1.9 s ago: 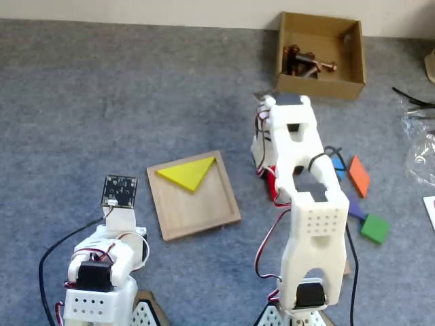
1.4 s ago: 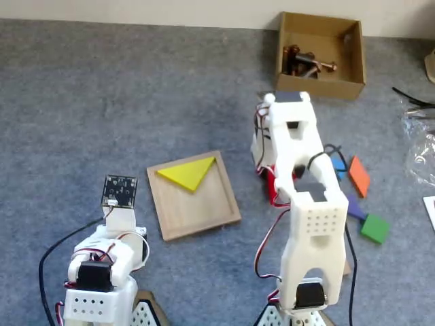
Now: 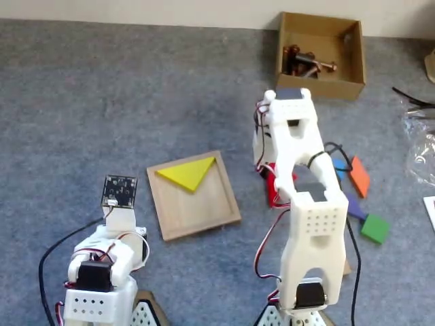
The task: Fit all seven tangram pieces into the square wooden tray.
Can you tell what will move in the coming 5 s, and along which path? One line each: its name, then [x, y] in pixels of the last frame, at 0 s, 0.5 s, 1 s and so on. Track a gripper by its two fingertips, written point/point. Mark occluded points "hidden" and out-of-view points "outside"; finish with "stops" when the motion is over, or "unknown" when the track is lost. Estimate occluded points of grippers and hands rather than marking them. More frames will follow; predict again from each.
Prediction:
red triangle piece: [278, 179] [278, 179] [278, 179] [278, 179] [277, 178] [277, 178] [275, 178] [273, 177] [271, 176] [269, 176] [267, 179]
right gripper: [264, 176]/[312, 173] [263, 178]/[309, 173] [262, 181]/[307, 174] [262, 181]/[305, 175] [261, 180]/[302, 176] [261, 180]/[299, 178] [261, 179]/[296, 179] [260, 177]/[292, 179] [259, 175]/[289, 179] [258, 174]/[287, 180] [257, 173]/[284, 182]

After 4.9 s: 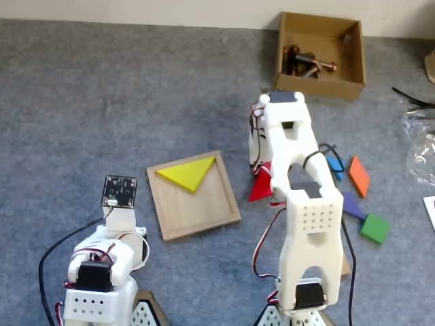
red triangle piece: [267, 179] [266, 184] [265, 194] [260, 212] [260, 212] [260, 212] [260, 211] [258, 209] stops
right gripper: [257, 173]/[284, 181] [257, 173]/[281, 182] [257, 176]/[274, 181] [253, 181]/[262, 181] [255, 182]/[263, 181] [261, 208]/[270, 206] [259, 230]/[270, 228] [258, 229]/[271, 227] [257, 225]/[275, 222] [256, 217]/[278, 217] [252, 205]/[279, 209]

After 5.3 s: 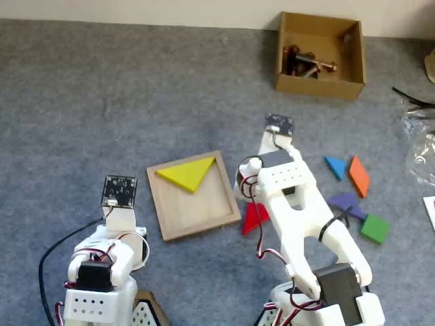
right gripper: [250, 197]/[280, 205] [245, 205]/[275, 213] [244, 206]/[275, 213] [245, 204]/[274, 212] [246, 202]/[274, 211] [246, 203]/[273, 212] [246, 203]/[274, 211] [249, 204]/[277, 208] [252, 206]/[279, 203] [250, 203]/[276, 198] [235, 206]/[261, 199]

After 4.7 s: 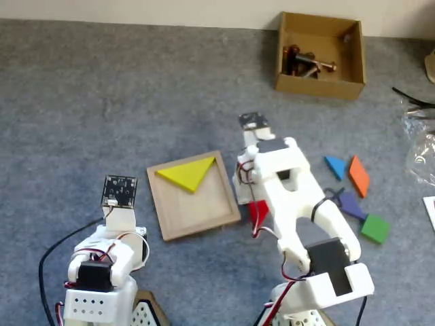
red triangle piece: [258, 202] [251, 204] [251, 204] [251, 204] [251, 204] [251, 204] [250, 201] [250, 200] [253, 197] [256, 193] [255, 193]
right gripper: [247, 201]/[274, 196] [226, 210]/[252, 201] [223, 210]/[248, 198] [242, 199]/[268, 188] [248, 212]/[273, 200] [248, 215]/[273, 201] [247, 223]/[271, 206] [247, 224]/[271, 206] [251, 219]/[274, 200] [253, 212]/[276, 193] [253, 210]/[274, 191]

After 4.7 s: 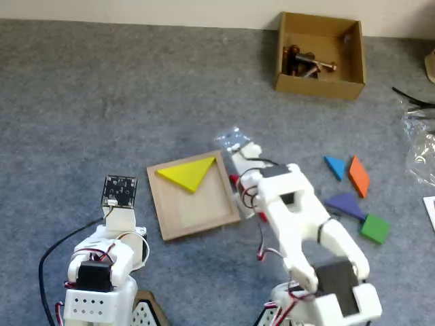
red triangle piece: [256, 193] [255, 193] [255, 193] [255, 193] [255, 193] [255, 195] [255, 197] [254, 199] [253, 202] stops
right gripper: [253, 211]/[275, 192] [253, 209]/[274, 190] [253, 208]/[273, 188] [253, 207]/[273, 187] [253, 207]/[273, 187] [252, 208]/[273, 189] [250, 209]/[273, 192] [247, 207]/[271, 193] [244, 203]/[270, 192] [243, 204]/[269, 194] [244, 209]/[270, 199]

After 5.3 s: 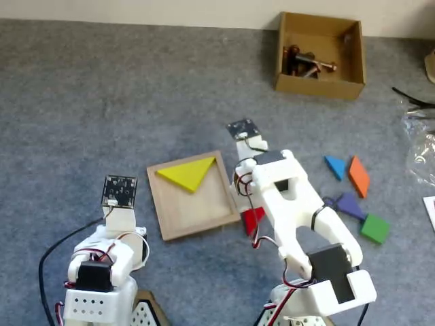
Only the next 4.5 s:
right gripper: [244, 209]/[271, 200] [243, 212]/[269, 203] [237, 215]/[264, 206] [236, 211]/[263, 204] [238, 210]/[266, 205] [239, 212]/[268, 209] [239, 213]/[268, 210] [239, 215]/[268, 212] stops

